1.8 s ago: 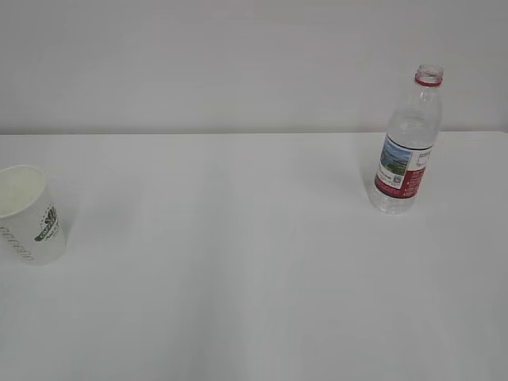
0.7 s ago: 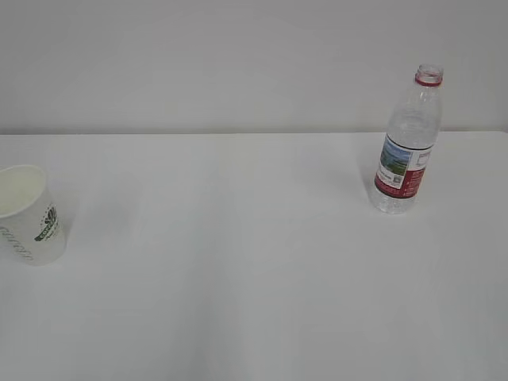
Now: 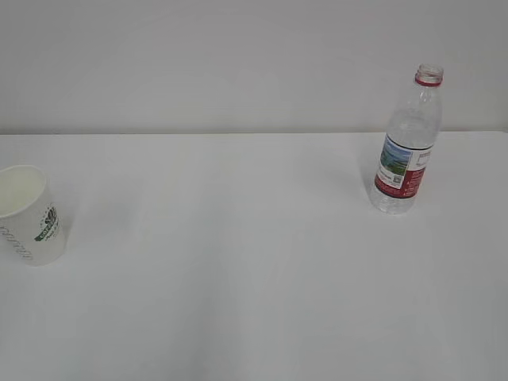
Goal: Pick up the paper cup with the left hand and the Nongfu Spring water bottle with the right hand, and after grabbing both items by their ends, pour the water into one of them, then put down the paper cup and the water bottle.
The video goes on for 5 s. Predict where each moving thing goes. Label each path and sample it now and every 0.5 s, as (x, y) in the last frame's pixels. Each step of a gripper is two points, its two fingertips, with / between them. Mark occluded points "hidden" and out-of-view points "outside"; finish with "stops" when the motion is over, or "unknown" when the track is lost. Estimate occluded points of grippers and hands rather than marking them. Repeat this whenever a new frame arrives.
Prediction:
robot's right gripper: outside outside outside outside outside outside outside outside outside outside (466, 75)/outside

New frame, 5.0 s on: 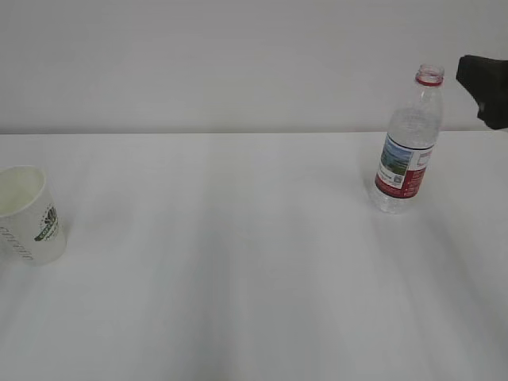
robot's left gripper: outside outside outside outside outside/(17, 201) outside/(20, 250) outside/(18, 241) outside/(17, 235) outside/(17, 236) outside/(20, 237) outside/(25, 249)
robot's right gripper: (463, 76)/outside (440, 102)/(491, 88) (434, 107)/(484, 93) (430, 124)/(478, 111) (433, 161)/(481, 147) (423, 189)/(468, 175) (409, 205)/(452, 192) (416, 212)/(460, 202) (405, 203)/(447, 193) (393, 201)/(434, 191) (396, 183)/(437, 176)

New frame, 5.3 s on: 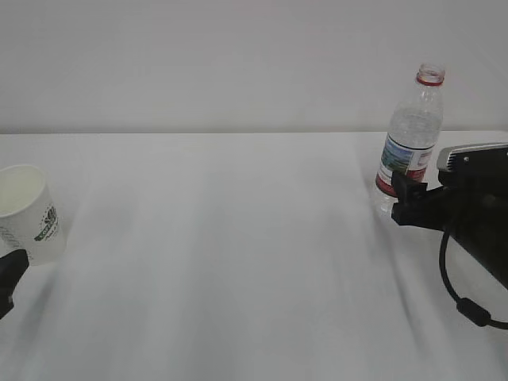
clear water bottle with red label: (409, 144) (407, 143) (406, 142) (405, 142) (405, 141) (403, 141) (400, 142) (412, 137) (431, 129) (448, 128) (460, 137)
robot's right gripper: (392, 185)/(433, 178) (384, 179)/(422, 172) (379, 172)/(417, 166) (376, 176)/(419, 169) (371, 166)/(414, 159) (370, 167)/(406, 161) (367, 168)/(399, 161) (373, 170)/(406, 161) (388, 153)/(424, 144) (410, 162)/(450, 152) (432, 183)/(474, 173)

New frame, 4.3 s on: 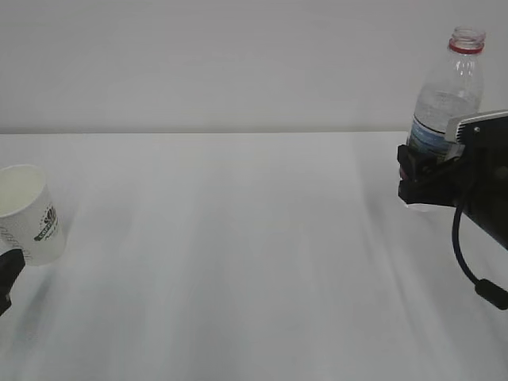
clear water bottle with red label: (442, 125) (455, 133) (467, 142) (480, 150) stops
robot's left gripper: outside/(15, 256) outside/(16, 257) outside/(17, 257) outside/(17, 257) outside/(27, 259) outside/(29, 276) outside/(35, 247) outside/(36, 257) outside/(47, 242) outside/(40, 239) (4, 239)/(52, 237)
robot's right gripper: (400, 158)/(438, 148) (422, 173)/(464, 163) (440, 185)/(484, 175) (438, 185)/(481, 175) (438, 185)/(481, 175) (438, 184)/(481, 175) (436, 184)/(479, 175) stops

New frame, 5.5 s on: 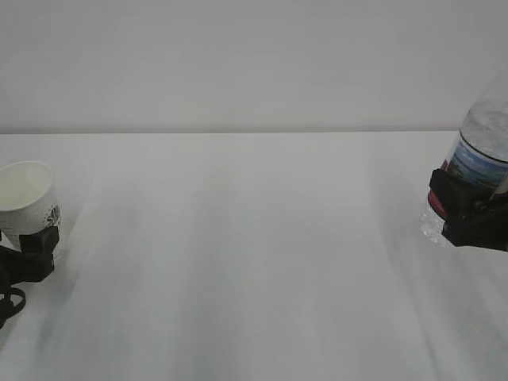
white paper cup: (31, 210) (33, 208) (33, 205) (31, 202) (31, 200) (32, 198) (33, 195) (35, 193) (36, 190) (38, 188) (43, 189)
clear water bottle with red label: (477, 150) (476, 151) (475, 152) (475, 152) (475, 152) (474, 152) (474, 153) (473, 153) (472, 155) (469, 157) (462, 163)
robot's left gripper: (3, 234)/(51, 233) (5, 231)/(53, 231) (6, 222)/(54, 221) outside/(46, 207) (6, 219)/(52, 216) (9, 226)/(54, 223) (16, 222)/(60, 220) (20, 213)/(63, 209) (21, 210)/(63, 205) (26, 209)/(64, 205) (34, 208)/(68, 206)
robot's right gripper: (434, 185)/(476, 176) (430, 186)/(472, 176) (430, 186)/(472, 177) (430, 186)/(472, 177) (430, 186)/(472, 177) (429, 186)/(470, 177) (429, 186)/(470, 177) (428, 188)/(470, 178) (427, 188)/(468, 179) (426, 189)/(467, 179) (417, 201)/(457, 191)

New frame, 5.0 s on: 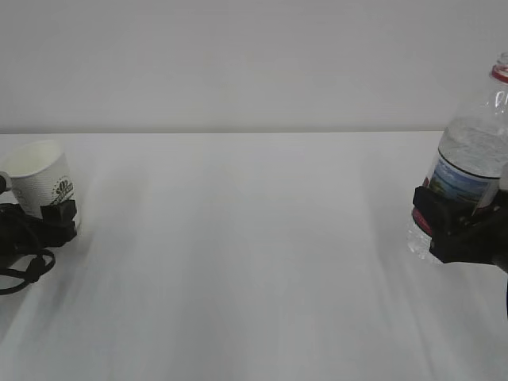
white paper cup: (42, 189) (48, 192) (61, 201) (76, 211) (91, 221) (110, 243) (141, 262) (171, 271) (196, 281) (232, 287) (260, 280)
clear water bottle with red label: (462, 163) (463, 161) (465, 157) (468, 152) (472, 148) (464, 151) (458, 149) stops
robot's left gripper: (32, 208)/(67, 206) (42, 204)/(76, 205) (47, 209)/(81, 213) (59, 213)/(90, 222) (88, 233)/(113, 253) (108, 252)/(127, 282) (149, 278)/(163, 322) (190, 286)/(200, 342) (196, 284)/(207, 341) (235, 290)/(244, 357) (253, 282)/(266, 341)
robot's right gripper: (417, 202)/(457, 191) (418, 198)/(457, 188) (419, 186)/(459, 173) (425, 179)/(466, 164) (422, 187)/(462, 169) (409, 204)/(446, 182) (403, 208)/(439, 184) stops

